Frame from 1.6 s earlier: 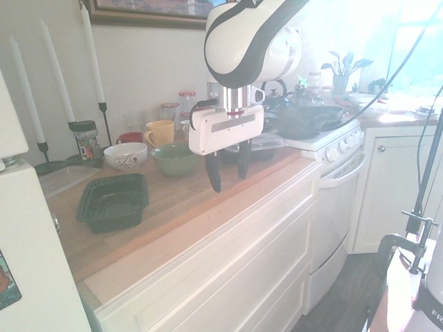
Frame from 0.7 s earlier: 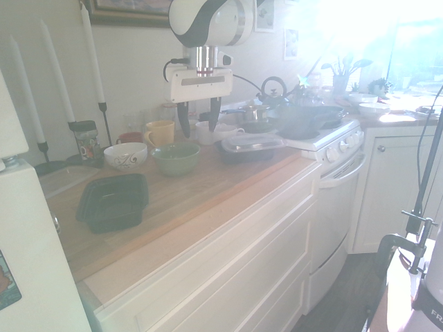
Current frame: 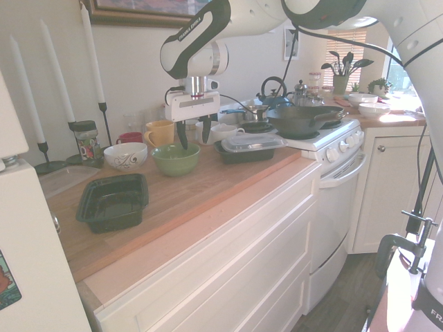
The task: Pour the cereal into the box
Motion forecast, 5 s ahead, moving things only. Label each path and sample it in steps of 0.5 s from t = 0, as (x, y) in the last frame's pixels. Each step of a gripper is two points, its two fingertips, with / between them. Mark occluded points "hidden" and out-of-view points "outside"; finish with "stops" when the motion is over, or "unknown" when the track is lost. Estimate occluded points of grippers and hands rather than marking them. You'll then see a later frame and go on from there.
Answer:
green bowl: (176, 159) (176, 159) (176, 159) (175, 159) (172, 157) (170, 148) (157, 140) (128, 140) (129, 154) (128, 158) (126, 160)
cereal: hidden hidden hidden hidden hidden hidden hidden (126, 147) (132, 162) (131, 168) (129, 170)
robot gripper: (186, 149)/(205, 142) (181, 152)/(199, 146) (176, 156)/(194, 150) (176, 158)/(189, 153) (180, 154)/(188, 151) (182, 144)/(189, 142) (173, 134)/(180, 132) (146, 131)/(153, 129) (143, 139)/(150, 136) (143, 142)/(150, 138) (142, 143)/(148, 138)

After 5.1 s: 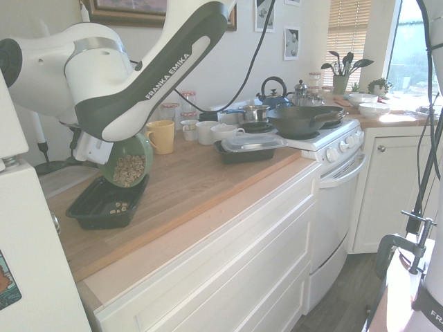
green bowl: (125, 160) (126, 157) (127, 155) (128, 153) (132, 129) (161, 132) (174, 144) (178, 153) (182, 162) stops
cereal: (129, 171) (125, 186) (121, 198) stops
robot gripper: (142, 143)/(147, 138) (143, 140)/(147, 136) (144, 138)/(148, 133) (145, 137)/(148, 131) (147, 113)/(152, 108) (178, 125)/(184, 122) (189, 143)/(197, 144) (192, 152)/(201, 153) (195, 159)/(204, 160) (194, 160)/(204, 164) (189, 153)/(204, 151)

